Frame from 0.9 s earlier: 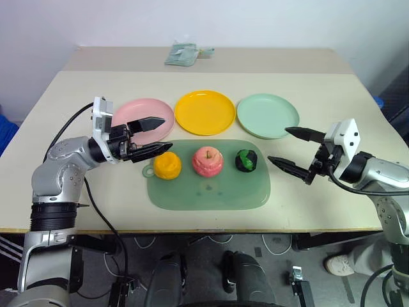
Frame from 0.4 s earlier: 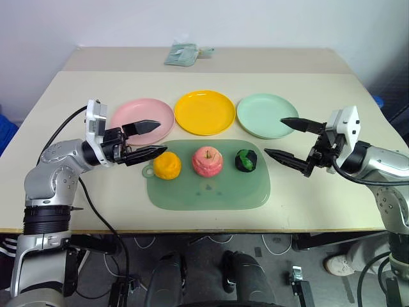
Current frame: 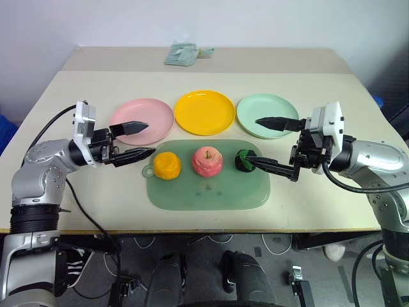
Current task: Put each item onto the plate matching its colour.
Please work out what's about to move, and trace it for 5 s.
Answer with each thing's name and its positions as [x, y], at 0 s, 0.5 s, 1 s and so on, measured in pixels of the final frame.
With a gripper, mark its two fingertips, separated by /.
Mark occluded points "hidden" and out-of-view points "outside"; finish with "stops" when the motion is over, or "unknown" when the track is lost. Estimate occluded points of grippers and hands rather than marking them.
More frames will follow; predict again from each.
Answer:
yellow-orange toy fruit: [167, 166] [167, 166] [167, 166] [169, 153] [176, 125] [195, 120] [213, 114] [208, 116] [204, 118] [200, 119] [204, 118]
pink apple: [207, 161] [207, 161] [207, 161] [207, 161] [206, 161] [205, 162] [204, 162] [207, 161] [208, 159] [150, 108] [124, 113]
left gripper: [149, 125]/[156, 149] [158, 142]/[164, 166] [169, 148]/[177, 172] [172, 139]/[183, 159] [175, 112]/[187, 130] [188, 107]/[195, 126] [201, 102]/[204, 122] [208, 132]/[210, 155] [210, 144]/[214, 166] [141, 95]/[157, 107] [115, 104]/[135, 106]
right gripper: [255, 121]/[243, 157] [244, 130]/[233, 166] [243, 132]/[231, 168] [246, 128]/[232, 163] [255, 113]/[237, 145] [257, 115]/[238, 146] [258, 118]/[239, 147] [255, 128]/[238, 159] [253, 135]/[238, 167] [261, 107]/[239, 135] [242, 116]/[226, 147]

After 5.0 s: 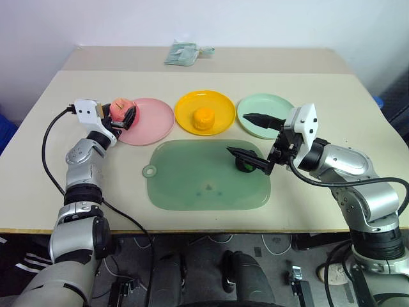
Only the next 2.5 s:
pink apple: [124, 113] [127, 109] [131, 106] [128, 105] stops
dark mangosteen with green top: [246, 161] [244, 160] [242, 160] [243, 159] [261, 112] [253, 115]
left gripper: [115, 104]/[135, 106] [136, 116]/[149, 128] [157, 128]/[162, 150] [162, 133]/[166, 157] [163, 118]/[176, 138] [166, 122]/[179, 143]
right gripper: [242, 116]/[226, 147] [243, 130]/[229, 157] [245, 144]/[231, 167] [244, 149]/[233, 165] [263, 103]/[250, 115] [268, 91]/[247, 104]

